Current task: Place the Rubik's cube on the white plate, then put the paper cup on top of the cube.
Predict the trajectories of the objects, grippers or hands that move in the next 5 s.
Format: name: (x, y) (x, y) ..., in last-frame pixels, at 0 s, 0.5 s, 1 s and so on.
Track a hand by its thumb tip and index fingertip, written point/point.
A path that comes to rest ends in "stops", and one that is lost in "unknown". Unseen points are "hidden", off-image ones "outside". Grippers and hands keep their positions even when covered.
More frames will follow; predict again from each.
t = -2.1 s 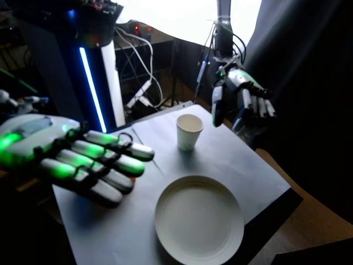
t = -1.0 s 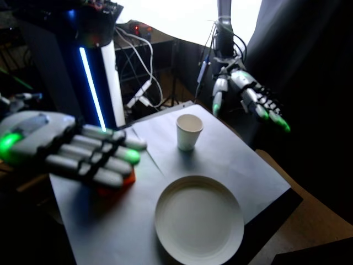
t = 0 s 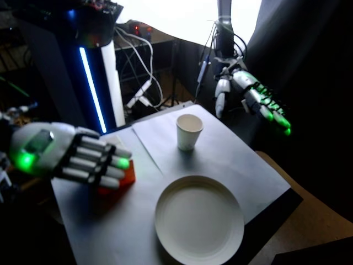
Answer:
Rubik's cube: (109, 165) (111, 166) (108, 163) (111, 165) (150, 175) (173, 187) (186, 200) (199, 214) (201, 216) stops
left robot hand: (97, 136)/(131, 155) (95, 145)/(135, 165) (99, 138)/(133, 164) (104, 138)/(138, 157) (138, 140)/(178, 164) (161, 149)/(206, 176) (177, 163)/(225, 189) (194, 176)/(244, 203) (169, 164)/(216, 183) (134, 146)/(176, 155) (102, 145)/(149, 146)
right robot hand: (219, 118)/(271, 120) (220, 118)/(272, 121) (220, 117)/(272, 119) (220, 118)/(271, 120) (221, 119)/(273, 121) (222, 119)/(273, 119) (222, 117)/(274, 117) (223, 116)/(275, 115) (220, 112)/(273, 111) (215, 108)/(272, 107) (190, 102)/(236, 108)

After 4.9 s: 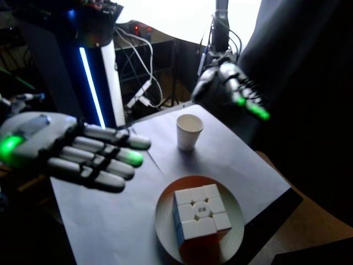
white paper cup: (189, 132) (189, 132) (189, 132) (187, 129) (194, 120) (223, 123) (232, 140) (225, 162) (211, 170) (213, 174) (213, 179)
left robot hand: (104, 144)/(150, 144) (97, 150)/(146, 155) (95, 151)/(145, 156) (94, 153)/(143, 158) (95, 154)/(144, 159) (97, 154)/(146, 159) (97, 156)/(143, 165) (101, 156)/(144, 166) (101, 156)/(145, 166) (101, 157)/(144, 168) (101, 158)/(143, 169)
right robot hand: (194, 102)/(242, 105) (177, 103)/(213, 120) (178, 123)/(206, 146) (179, 117)/(194, 136) (188, 103)/(202, 123) (213, 104)/(235, 121) (220, 118)/(246, 143) (214, 140)/(240, 171) (202, 146)/(225, 181) (200, 154)/(228, 192) (198, 159)/(228, 200)

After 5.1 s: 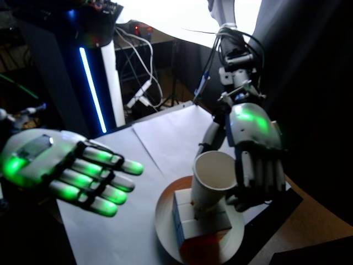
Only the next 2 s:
white paper cup: (212, 179) (216, 185) (214, 188) stops
left robot hand: (100, 158)/(143, 169) (100, 157)/(143, 167) (101, 156)/(144, 166) (96, 150)/(141, 157) (88, 142)/(135, 146)
right robot hand: (197, 160)/(228, 201) (200, 168)/(243, 221) (201, 157)/(258, 199) (209, 127)/(273, 144) (208, 105)/(272, 103)

